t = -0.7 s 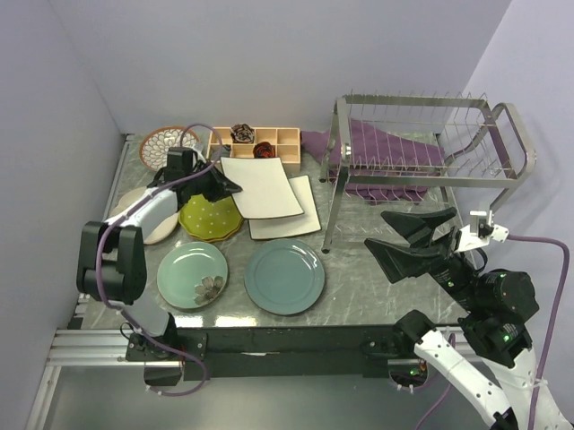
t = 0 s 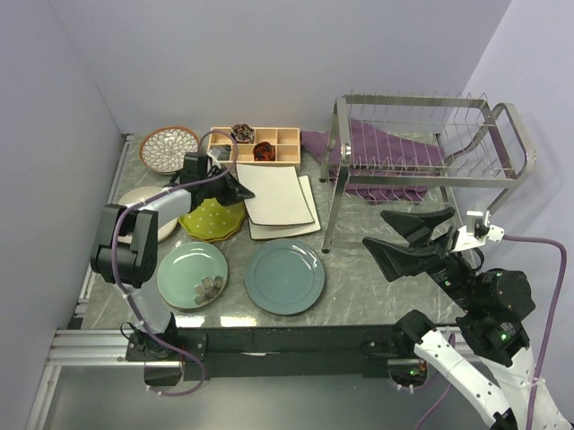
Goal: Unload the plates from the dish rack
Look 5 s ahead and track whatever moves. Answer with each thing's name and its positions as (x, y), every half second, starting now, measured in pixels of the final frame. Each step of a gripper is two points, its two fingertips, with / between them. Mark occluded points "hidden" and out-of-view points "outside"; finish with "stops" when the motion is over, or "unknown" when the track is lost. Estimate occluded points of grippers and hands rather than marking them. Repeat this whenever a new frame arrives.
robot's left gripper: (253, 195)/(253, 195) (253, 200)/(257, 195) (241, 202)/(249, 196) (251, 188)/(252, 188) (246, 199)/(251, 196) (243, 196)/(254, 191) (241, 189)/(255, 183) (244, 184)/(256, 180) (246, 184)/(260, 180) (244, 187)/(264, 182) (233, 171)/(260, 163)
robot's right gripper: (363, 232)/(379, 208) (363, 233)/(379, 209) (364, 234)/(380, 209) (363, 234)/(379, 210) (363, 235)/(379, 210) (363, 236)/(379, 211) (363, 237)/(379, 211) (361, 237)/(377, 211) (361, 236)/(377, 211) (361, 236)/(377, 211) (360, 219)/(381, 204)

